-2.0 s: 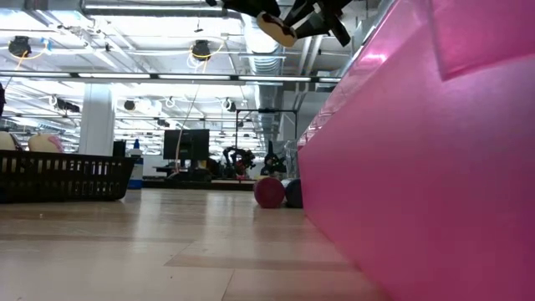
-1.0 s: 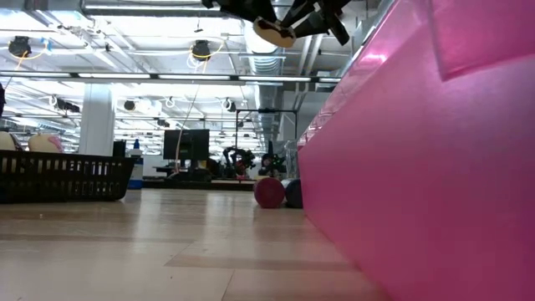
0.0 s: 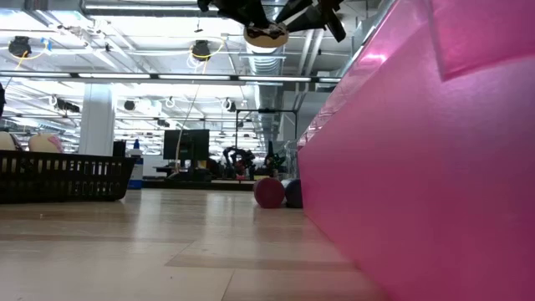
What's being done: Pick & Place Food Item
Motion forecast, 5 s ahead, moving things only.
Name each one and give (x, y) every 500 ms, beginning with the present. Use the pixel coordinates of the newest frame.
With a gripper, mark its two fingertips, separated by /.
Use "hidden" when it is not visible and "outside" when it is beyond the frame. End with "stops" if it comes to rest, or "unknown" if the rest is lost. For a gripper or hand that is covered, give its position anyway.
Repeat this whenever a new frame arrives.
chocolate-glazed toy donut: (266, 35) (209, 51) (158, 69) (130, 94) (102, 119) (95, 134) (102, 144) (104, 149) (101, 153) (97, 161) (97, 161)
black plastic basket: (59, 176) (59, 176) (59, 176) (59, 176) (59, 176) (59, 176) (64, 177) (71, 177) stops
pink-frosted toy donut: (46, 152) (46, 152) (46, 152) (46, 152) (46, 152) (46, 152) (55, 153) (66, 153) (61, 153) stops
dark-frosted toy donut: (5, 151) (5, 151) (5, 151) (5, 151) (5, 151) (5, 151) (11, 152) (19, 153) stops
robot's left gripper: (260, 27)/(266, 27) (229, 31)/(234, 31) (155, 70)/(159, 69) (86, 109)/(92, 110) (79, 128)/(88, 129) (94, 132)/(104, 133) (100, 148)/(109, 149) (105, 153)/(113, 154) (103, 152)/(117, 155) (107, 144)/(123, 145) (191, 75)/(202, 59)
robot's right gripper: (276, 19)/(282, 28) (280, 23)/(286, 31) (311, 37)/(318, 46) (335, 30)/(342, 38) (349, 20)/(357, 29) (355, 8)/(362, 18) outside/(370, 4) outside outside outside (372, 8)/(380, 17)

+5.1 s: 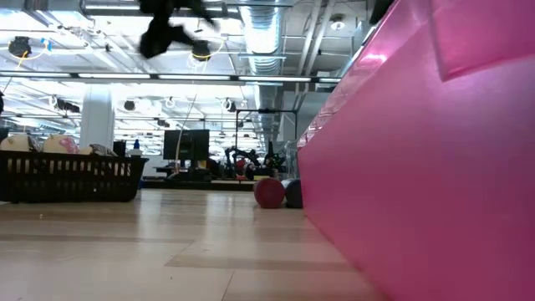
robot's left gripper: (209, 51)/(218, 31) outside outside outside outside outside outside outside outside outside outside
robot's right gripper: (372, 22)/(381, 31) (352, 29)/(362, 38) (330, 7)/(339, 19) outside/(343, 3) outside outside stops

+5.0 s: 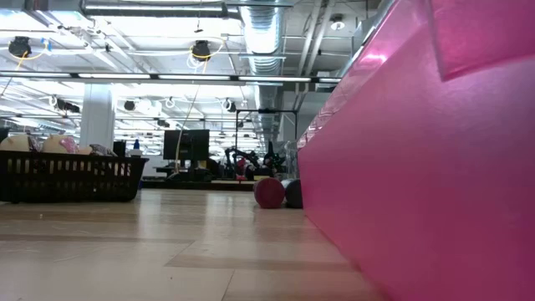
grey-white bottle with dark base: hidden hidden (215, 74) (248, 93) (282, 112) (300, 123) (299, 145) hidden hidden hidden hidden
robot's left gripper: outside outside (195, 42)/(195, 40) (261, 69)/(261, 68) (295, 96)/(295, 96) (294, 114)/(294, 114) (294, 134)/(294, 134) (293, 134)/(293, 134) (290, 134)/(290, 135) (292, 131)/(293, 131) (294, 126)/(295, 126)
robot's right gripper: outside outside outside outside/(377, 10) (389, 12)/(397, 20) stops

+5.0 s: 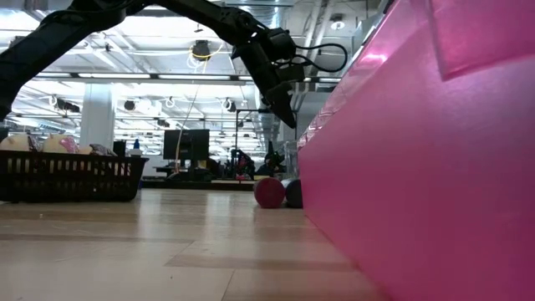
robot's left gripper: (294, 126)/(295, 126) (273, 113)/(275, 113) (175, 111)/(182, 110) (132, 118)/(149, 117) (138, 140)/(152, 142) (136, 140)/(151, 141) (133, 140)/(145, 142) (128, 148)/(140, 150) (131, 149)/(143, 150) (132, 148)/(147, 149) (129, 152)/(144, 154)
robot's right gripper: (386, 12)/(394, 21) (386, 11)/(394, 20) (387, 5)/(395, 15) (386, 4)/(395, 13) outside/(396, 7) outside/(396, 4) outside stops

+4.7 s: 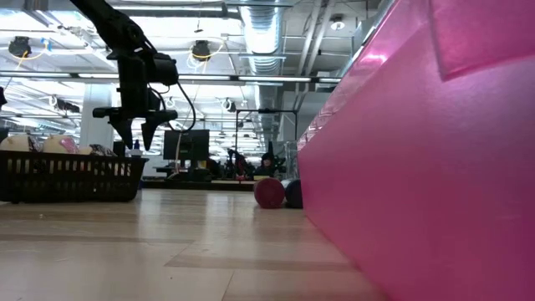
blue and white glue bottle: (135, 166) (135, 166) (135, 166) (148, 161) (217, 127) (284, 99) (298, 109) hidden hidden hidden hidden
robot's left gripper: (132, 148)/(147, 149) (131, 154)/(146, 156) (132, 153)/(145, 155) (137, 153)/(145, 154) (208, 112)/(215, 107) (286, 86)/(292, 80) (299, 123)/(304, 120) (294, 114)/(304, 107) (255, 10)/outside outside (176, 10)/outside
robot's right gripper: outside outside outside outside outside outside outside outside (356, 0)/(366, 13) (304, 112)/(318, 120) (286, 173)/(310, 181)

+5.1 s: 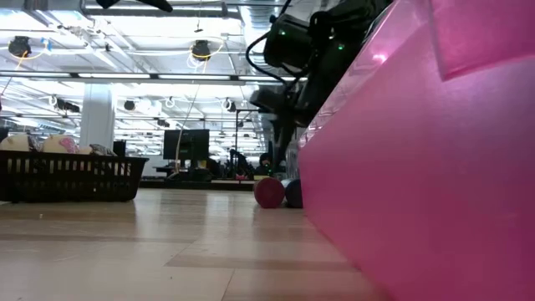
robot's left gripper: (174, 11)/outside (169, 5)/outside (168, 4)/outside (170, 2)/outside (170, 2)/outside (177, 2)/outside (185, 2)/outside outside outside outside outside
robot's right gripper: (274, 168)/(297, 179) (281, 192)/(304, 199) (292, 198)/(312, 204) (305, 182)/(317, 185) (344, 67)/(354, 71) (376, 122)/(385, 121) (367, 152)/(375, 152) (354, 152)/(371, 151) (353, 67)/(366, 75) (369, 19)/(378, 31) (373, 23)/(382, 34)

